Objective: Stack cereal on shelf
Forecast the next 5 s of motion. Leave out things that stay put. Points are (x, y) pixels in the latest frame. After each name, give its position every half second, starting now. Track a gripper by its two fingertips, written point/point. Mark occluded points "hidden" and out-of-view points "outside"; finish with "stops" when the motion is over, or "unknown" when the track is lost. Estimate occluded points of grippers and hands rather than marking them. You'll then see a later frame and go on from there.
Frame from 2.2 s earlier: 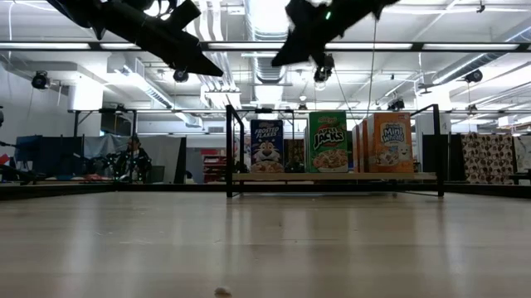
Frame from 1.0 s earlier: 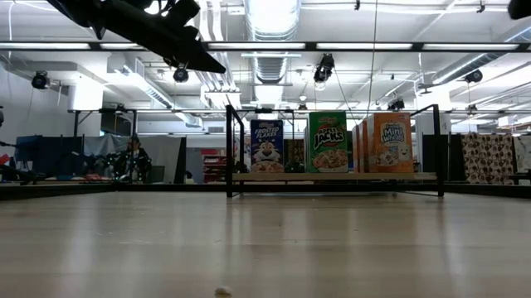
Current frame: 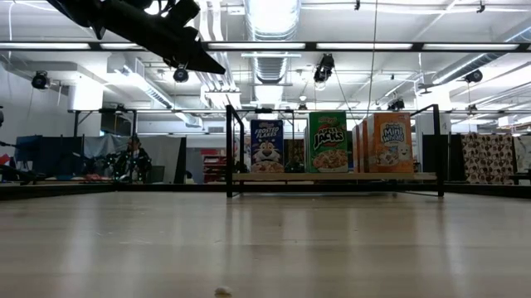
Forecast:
blue Frosted Flakes cereal box: hidden hidden hidden hidden (299, 57) (274, 74) (273, 98) (274, 123) (269, 139) (265, 142) (265, 143)
robot's left gripper: (223, 70)/(223, 70) (222, 70)/(222, 70) (222, 70)/(222, 70) (223, 70)/(223, 70) (223, 68)/(223, 68) (202, 49)/(202, 49) (191, 40)/(191, 40) stops
robot's right gripper: outside outside outside (507, 34)/(490, 53) (303, 36)/(305, 43) (278, 54)/(280, 56) (282, 79)/(281, 79) (277, 108)/(276, 107) (271, 120)/(270, 118) (269, 121)/(269, 118) (269, 99)/(269, 98)

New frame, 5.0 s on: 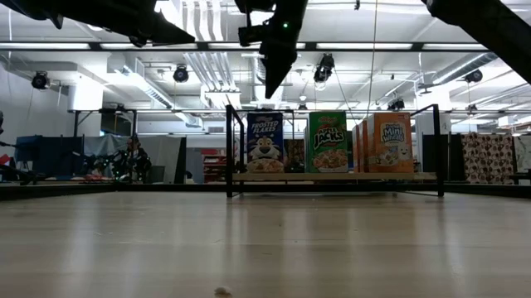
robot's left gripper: (192, 40)/(192, 40) (193, 39)/(193, 39) (189, 35)/(189, 35) (181, 52)/(181, 52) (162, 52)/(162, 52) (138, 45)/(138, 45) (130, 59)/(130, 59) (130, 64)/(130, 64) stops
robot's right gripper: (269, 99)/(269, 98) (264, 85)/(264, 85) (264, 72)/(264, 73) (303, 53)/(303, 53) (379, 29)/(378, 29) (416, 21)/(416, 21) (429, 28)/(429, 28) (424, 61)/(423, 61) (423, 79)/(423, 80) stops

